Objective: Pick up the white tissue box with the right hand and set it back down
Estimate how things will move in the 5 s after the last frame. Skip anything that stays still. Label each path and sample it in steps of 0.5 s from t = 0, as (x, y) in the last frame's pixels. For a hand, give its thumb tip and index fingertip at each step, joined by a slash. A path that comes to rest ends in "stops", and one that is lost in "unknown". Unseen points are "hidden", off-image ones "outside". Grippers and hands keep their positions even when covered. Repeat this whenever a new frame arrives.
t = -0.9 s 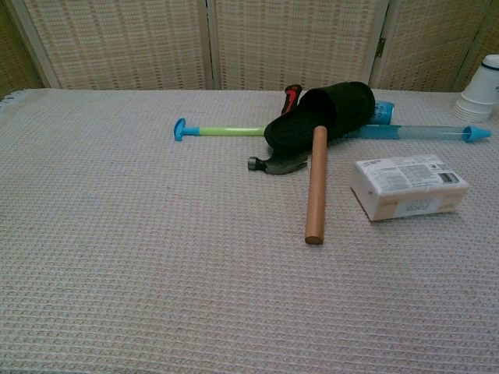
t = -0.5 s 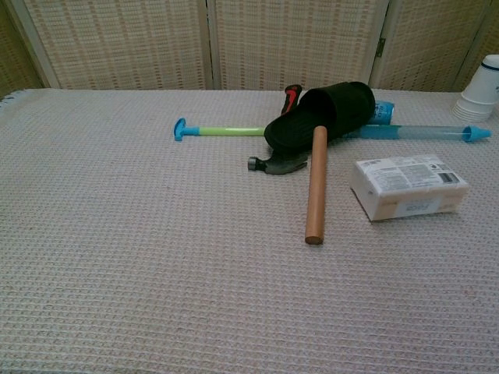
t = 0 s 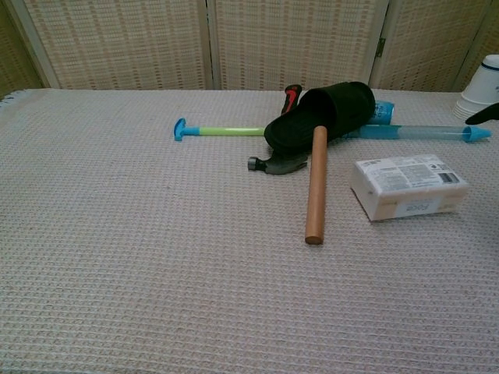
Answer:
white and peach tissue box: (409, 187) (409, 187) (409, 187) (412, 189) (399, 175) (411, 142) (428, 153) (423, 170) (437, 171) stops
five-fingered robot hand: (497, 191)/(466, 122) (405, 206)/(356, 139) (406, 213)/(360, 153) (405, 215)/(367, 164) (386, 194)/(368, 144) (407, 146)/(407, 101) (432, 149)/(435, 111) (428, 168)/(429, 127) (444, 178)/(440, 125) (463, 169)/(435, 102) (477, 154)/(440, 77)

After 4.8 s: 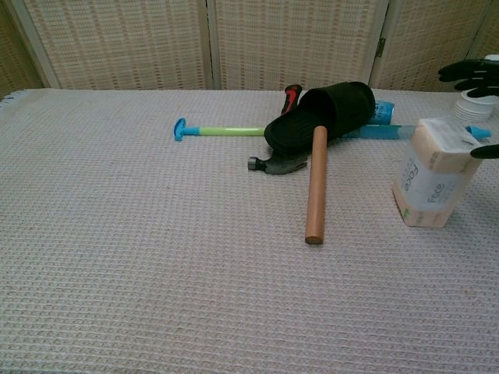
white and peach tissue box: (438, 172) (438, 172) (438, 172) (438, 172) (439, 174) (437, 161) (421, 119) (411, 138) (407, 166) (428, 175) (431, 178)
five-fingered robot hand: (470, 153)/(438, 72) (486, 155)/(443, 83) (474, 161)/(430, 94) (454, 167)/(413, 104) (458, 167)/(423, 122) (452, 155)/(423, 110) (455, 113)/(436, 77) (446, 138)/(430, 100) (441, 176)/(425, 131) (462, 193)/(442, 139) (470, 197)/(448, 138)

